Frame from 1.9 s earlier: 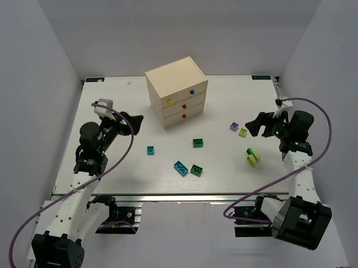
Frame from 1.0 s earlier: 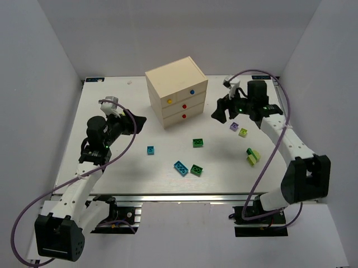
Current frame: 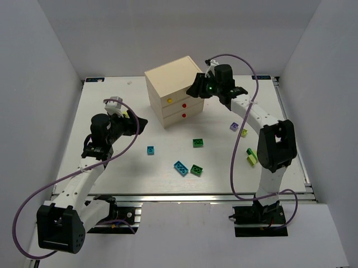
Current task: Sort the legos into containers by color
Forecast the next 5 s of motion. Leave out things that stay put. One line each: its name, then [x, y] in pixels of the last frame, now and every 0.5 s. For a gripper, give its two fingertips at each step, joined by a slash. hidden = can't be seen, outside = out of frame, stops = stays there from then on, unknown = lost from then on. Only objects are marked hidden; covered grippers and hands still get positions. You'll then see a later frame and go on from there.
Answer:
cream drawer cabinet: [176, 92] [176, 91] [176, 91] [180, 94] [181, 94] [181, 94] [181, 94] [182, 94] stops
drawer with blue knob: [190, 90] [190, 89] [190, 89] [195, 93] [196, 94] [196, 94] [196, 94] [198, 94] [200, 95] stops
drawer with yellow knob: [168, 99] [168, 99] [168, 99] [173, 102] hidden hidden hidden hidden hidden hidden [176, 100]
robot's left gripper: [134, 120]/[147, 120] [134, 120]/[147, 120] [134, 120]/[147, 120] [136, 118]/[149, 119] [152, 90]/[168, 97] [170, 93]/[183, 105] [173, 90]/[181, 98] [175, 90]/[183, 96] [175, 89]/[183, 95] [168, 85]/[182, 93] [150, 93]/[150, 93]
robot's right gripper: [187, 92]/[193, 93] [188, 93]/[192, 93] [190, 93]/[192, 93] [196, 97]/[198, 97] [196, 97]/[199, 97] [196, 98]/[199, 97] [197, 98]/[199, 97] [202, 102]/[204, 101] [206, 105]/[208, 105] [203, 111]/[214, 107] [211, 130]/[211, 130]

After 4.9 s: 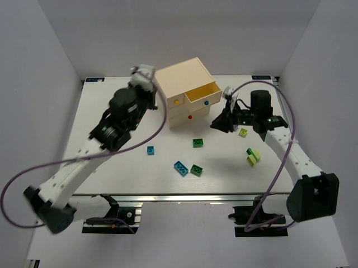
small blue lego brick: [150, 150] [150, 150] [150, 150] [150, 150] [149, 150] [164, 129] [185, 99] hidden [194, 99] stops
robot's left gripper: [156, 86]/[156, 86] [137, 141]/[155, 141] [141, 150]/[157, 148] [144, 150]/[157, 149] [147, 151]/[153, 151] [162, 131]/[167, 134] [189, 88]/[194, 91] [192, 87]/[197, 90] [194, 91]/[199, 95] [197, 83]/[199, 84] [146, 109]/[159, 114]
robot's right gripper: [210, 125]/[211, 123] [217, 134]/[227, 124] [223, 131]/[233, 122] [223, 132]/[232, 124] [223, 132]/[232, 124] [227, 132]/[227, 132] [227, 132]/[227, 132] [227, 133]/[227, 132] [227, 133]/[227, 132] [225, 135]/[228, 131] [197, 163]/[199, 151]

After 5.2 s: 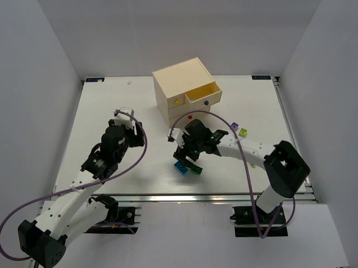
long blue lego brick: [181, 169] [181, 169] [179, 168] [176, 162] [178, 103] hidden hidden [202, 93] stops
robot's left gripper: [127, 128]/[143, 130] [115, 128]/[132, 128] [114, 128]/[131, 127] [114, 128]/[131, 127] [115, 128]/[132, 127] [115, 128]/[132, 128] [116, 128]/[133, 128] [118, 128]/[132, 128] [137, 130]/[137, 130] [146, 136]/[157, 141] [151, 137]/[153, 139]
robot's right gripper: [181, 165]/[186, 151] [172, 168]/[180, 155] [178, 173]/[184, 165] [174, 166]/[177, 160] [185, 96]/[188, 89] [202, 88]/[205, 81] [199, 90]/[204, 82] [199, 88]/[205, 80] [211, 103]/[211, 103] [223, 114]/[223, 114] [223, 119]/[223, 119]

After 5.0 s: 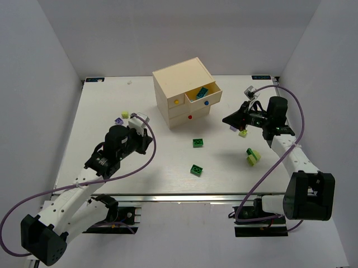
drawer with blue knob: [202, 95] [202, 95] [202, 95] [202, 95] [202, 95] [202, 94] [202, 93] [201, 91] [200, 90] stops
long blue lego brick: [202, 93] [202, 93] [202, 93] [202, 93] [202, 92] [201, 91] [201, 90] [200, 89] [198, 87] stops
robot's left gripper: [151, 138]/[153, 138] [152, 113]/[165, 118] [167, 81]/[179, 84] [170, 77]/[183, 81] [171, 78]/[183, 83] [175, 79]/[186, 84] [181, 79]/[191, 85] [181, 78]/[191, 84] [173, 72]/[185, 77] [163, 62]/[176, 65] [164, 63]/[176, 68]
robot's right gripper: [223, 119]/[223, 119] [218, 117]/[218, 117] [214, 103]/[214, 103] [213, 102]/[213, 102] [211, 102]/[211, 102] [208, 102]/[208, 102] [206, 101]/[206, 101] [204, 99]/[204, 99] stops

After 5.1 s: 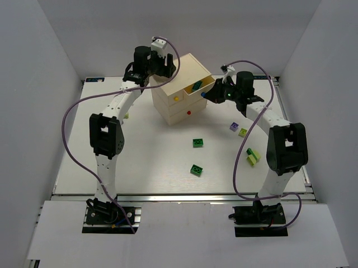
robot's left gripper: [164, 63]/[176, 68] [165, 63]/[176, 69] [167, 63]/[177, 69] [165, 63]/[177, 68] [144, 58]/[159, 57] [136, 104]/[138, 104] [130, 125]/[142, 126] [126, 125]/[139, 126] stops
robot's right gripper: [203, 96]/[204, 96] [199, 91]/[200, 91] [196, 89]/[198, 89] [195, 97]/[200, 95] [199, 108]/[207, 101] [203, 121]/[204, 118] [178, 114]/[183, 110] [171, 105]/[178, 103] [172, 102]/[177, 101] [173, 100]/[176, 99] [181, 107]/[183, 106]

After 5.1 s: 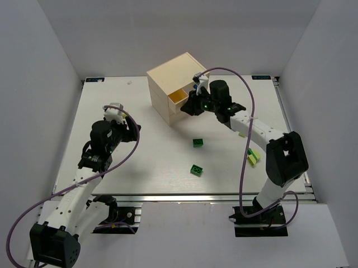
small purple lego brick: hidden hidden hidden hidden hidden hidden [120, 126] hidden hidden [178, 95] [176, 103]
robot's left gripper: [127, 125]/[140, 126] [127, 125]/[141, 126] [123, 129]/[136, 124] [117, 123]/[131, 116] [113, 130]/[125, 123] [115, 124]/[122, 119] [119, 125]/[125, 121] [158, 86]/[163, 87] [177, 87]/[182, 89] [178, 87]/[185, 89] [175, 89]/[175, 89]
robot's right gripper: [182, 108]/[184, 107] [180, 115]/[190, 109] [198, 121]/[199, 120] [221, 121]/[222, 120] [227, 119]/[228, 118] [232, 119]/[233, 118] [233, 120]/[236, 117] [235, 119]/[240, 116] [236, 119]/[242, 116] [237, 120]/[243, 116] [242, 118]/[245, 117]

